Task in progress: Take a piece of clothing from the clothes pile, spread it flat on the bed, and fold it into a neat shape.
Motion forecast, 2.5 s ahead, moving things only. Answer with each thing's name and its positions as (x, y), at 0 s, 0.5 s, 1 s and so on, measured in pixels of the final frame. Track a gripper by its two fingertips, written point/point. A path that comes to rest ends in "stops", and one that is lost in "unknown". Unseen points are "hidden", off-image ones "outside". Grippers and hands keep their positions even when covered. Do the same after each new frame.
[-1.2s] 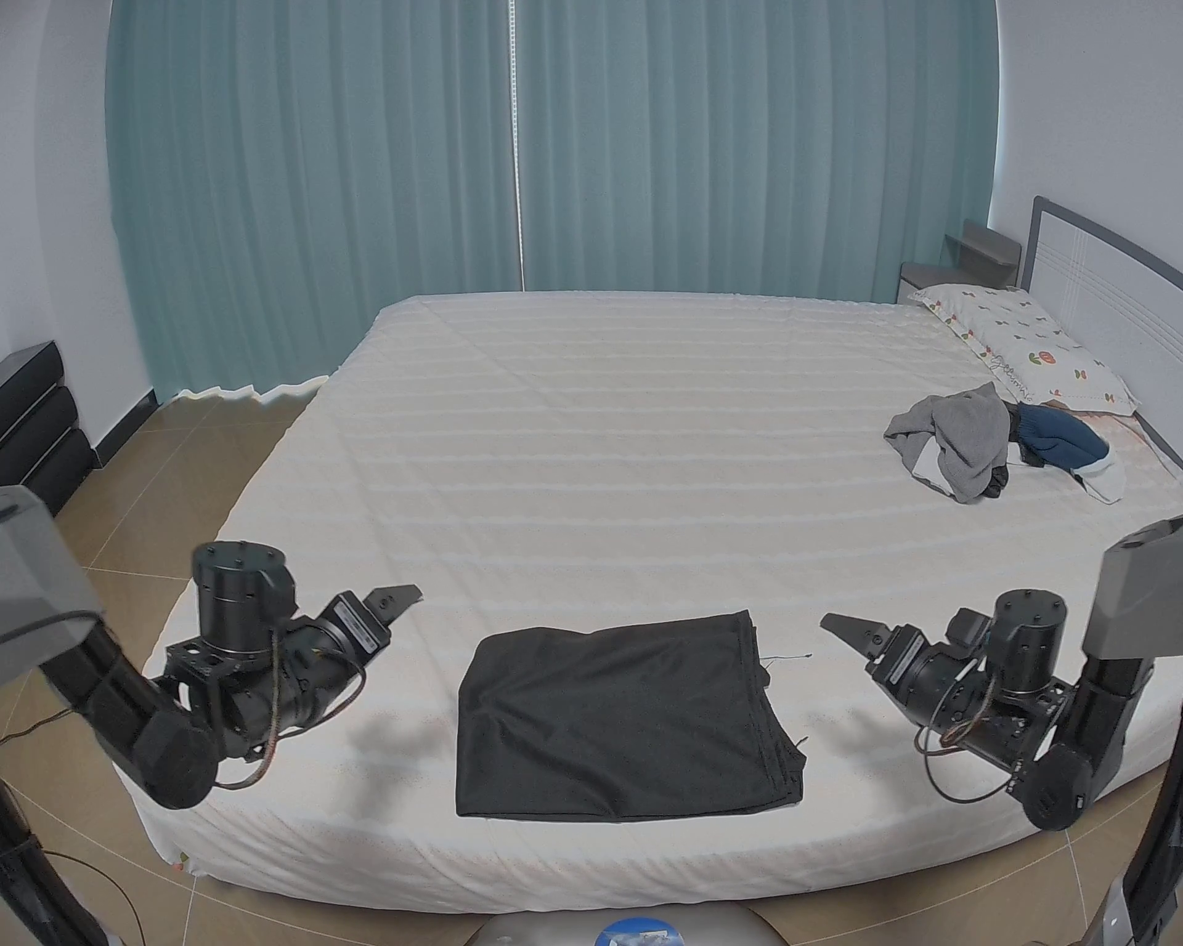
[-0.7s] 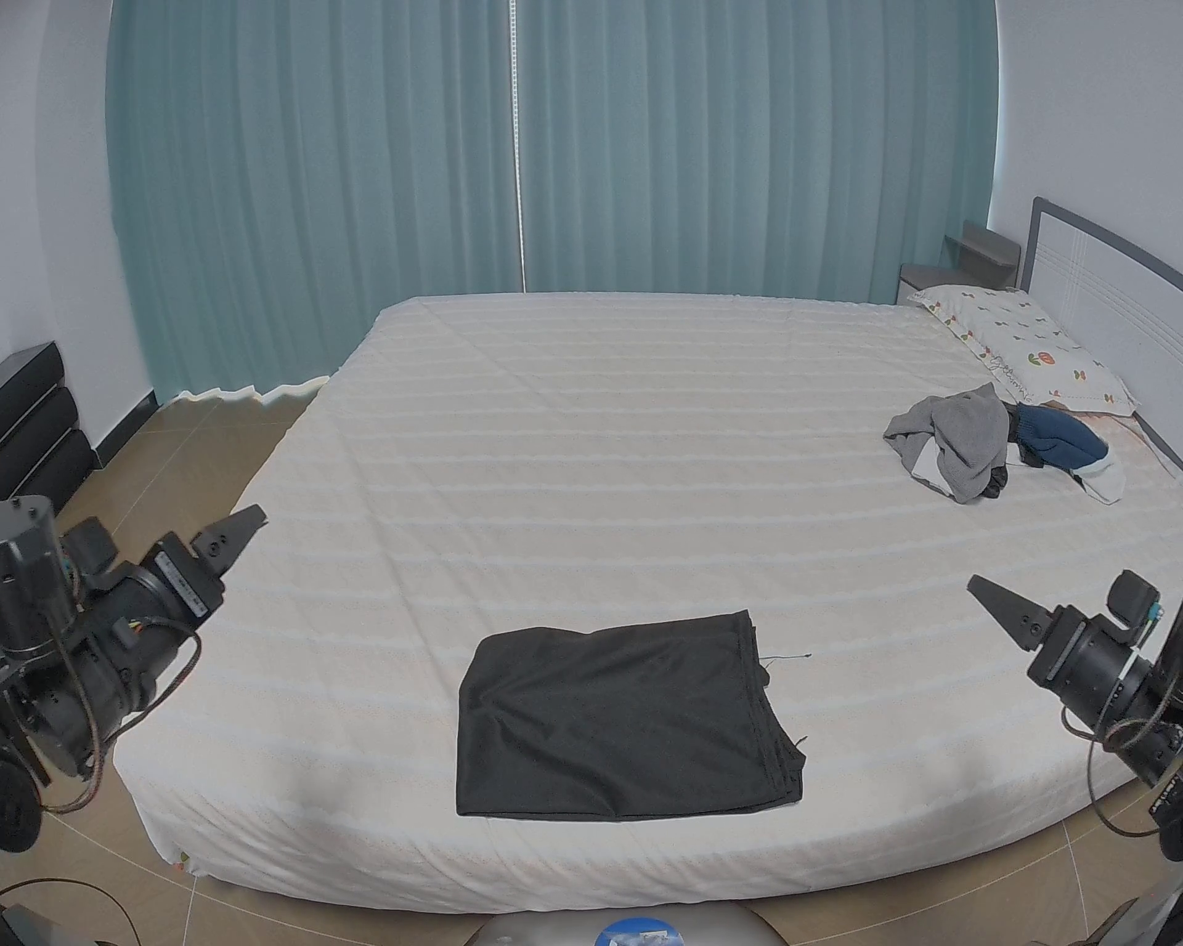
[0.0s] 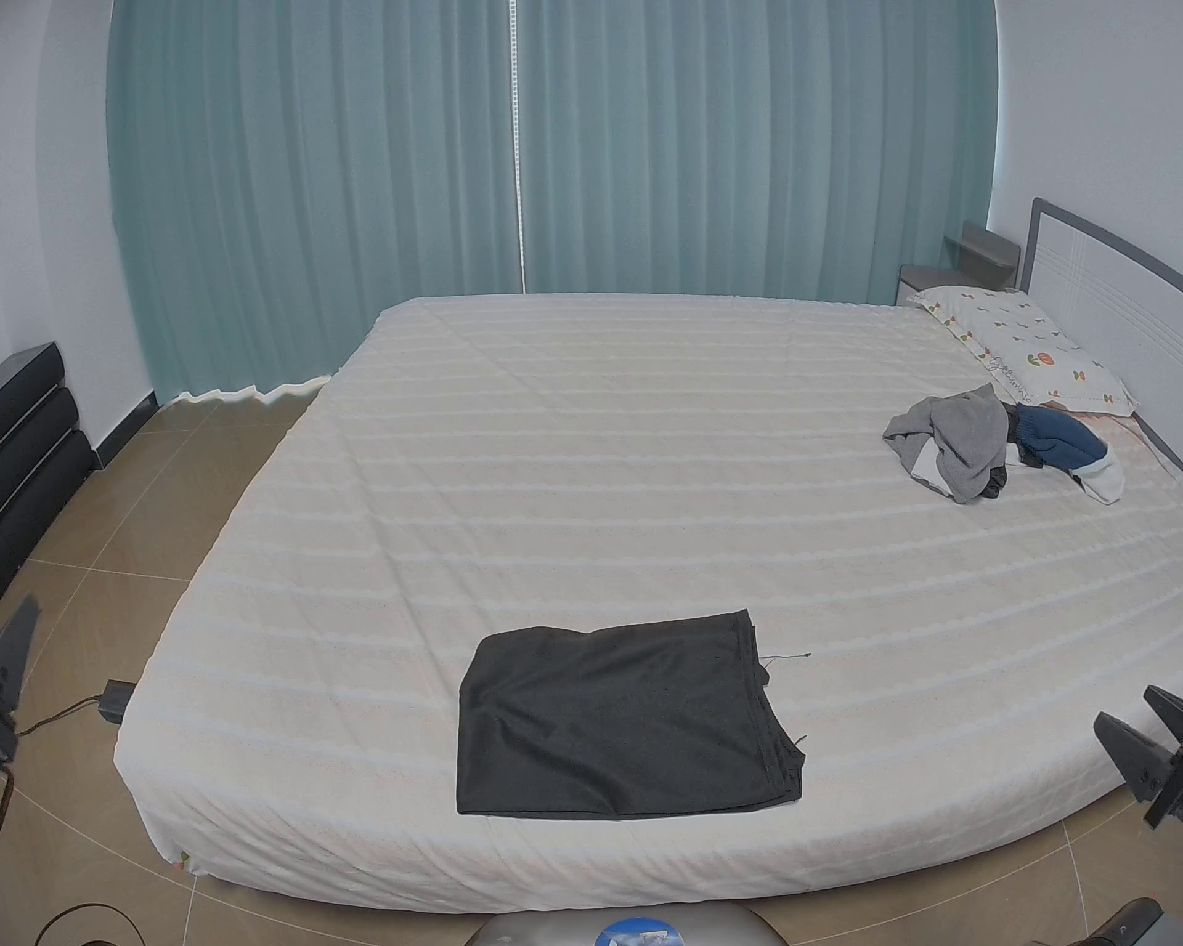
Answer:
robot's left gripper: outside/(18, 613) outside outside (31, 771)/(110, 808) (51, 776)/(132, 827) (59, 788)/(143, 836)
robot's right gripper: (1114, 712)/(1160, 686) (1153, 792)/outside (1168, 758)/outside (1103, 803)/(1169, 756) stops

